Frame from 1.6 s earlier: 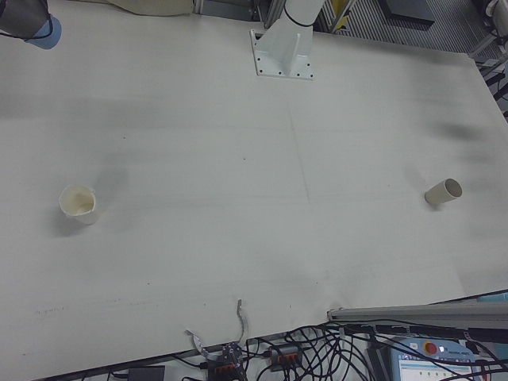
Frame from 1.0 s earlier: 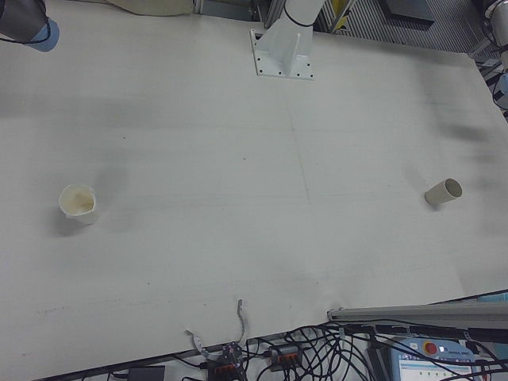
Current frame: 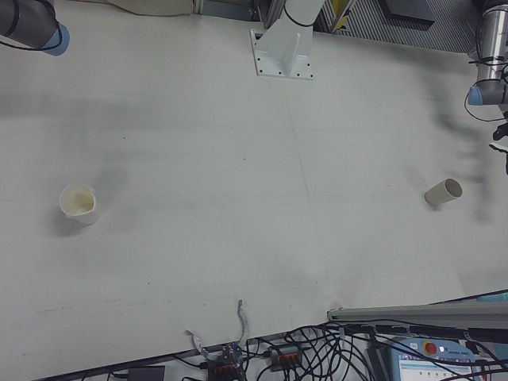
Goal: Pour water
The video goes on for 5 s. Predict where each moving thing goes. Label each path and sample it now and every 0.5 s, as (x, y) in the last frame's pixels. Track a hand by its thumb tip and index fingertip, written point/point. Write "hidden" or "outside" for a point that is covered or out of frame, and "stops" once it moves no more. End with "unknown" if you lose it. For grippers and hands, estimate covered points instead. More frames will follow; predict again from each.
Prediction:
right robot hand: (490, 145)/(506, 181) (474, 156)/(497, 194) (457, 166)/(485, 206) (444, 174)/(475, 216) (440, 173)/(468, 215) (435, 171)/(461, 214) (433, 174)/(456, 207) (432, 176)/(452, 200) (434, 179)/(451, 196) (437, 179)/(453, 194) (439, 175)/(456, 190)

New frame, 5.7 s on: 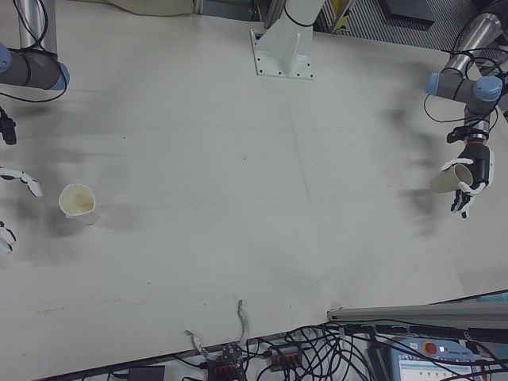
white paper cup: (79, 204) (79, 204) (79, 206) (81, 206) (83, 203) (85, 201) hidden hidden hidden hidden (269, 154)
beige cup: (451, 179) (451, 179) (452, 178) (453, 177) (453, 175) (444, 174) (398, 169) (352, 164) (345, 165) (343, 167) (351, 167)
left robot hand: (40, 195)/(14, 240) (62, 189)/(29, 242) (80, 195)/(58, 240) (89, 196)/(79, 235) (88, 190)/(90, 228) (98, 181)/(112, 217) (153, 161)/(181, 192) (207, 141)/(249, 166) (258, 136)/(297, 159) (309, 134)/(341, 153) (290, 140)/(317, 163)
right robot hand: (441, 169)/(460, 184) (441, 169)/(460, 184) (442, 169)/(461, 183) (443, 168)/(461, 182) (444, 167)/(462, 181) (436, 165)/(452, 179) (388, 158)/(401, 174) (341, 151)/(350, 169) (337, 151)/(343, 169) (337, 151)/(341, 169) (345, 151)/(351, 170)

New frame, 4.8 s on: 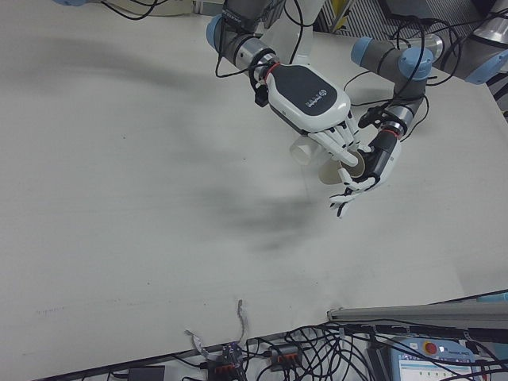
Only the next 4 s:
white paper cup: (314, 146) (195, 166) (76, 187) (20, 213) (10, 224) (16, 222) (36, 217) (58, 212) (70, 209)
beige cup: (341, 167) (367, 166) (392, 165) (412, 166) (422, 167) (427, 168) (439, 178) (451, 189) (457, 194)
left robot hand: (340, 132)/(369, 150) (210, 154)/(233, 183) (81, 177)/(97, 217) (19, 204)/(32, 239) (10, 216)/(22, 241) (23, 214)/(33, 231) (20, 196)/(21, 226) (17, 178)/(7, 221) (15, 167)/(0, 218)
right robot hand: (337, 151)/(341, 170) (360, 152)/(368, 170) (383, 153)/(395, 170) (402, 156)/(416, 171) (412, 157)/(427, 173) (417, 158)/(432, 174) (428, 169)/(444, 184) (440, 181)/(457, 195) (447, 187)/(464, 201)

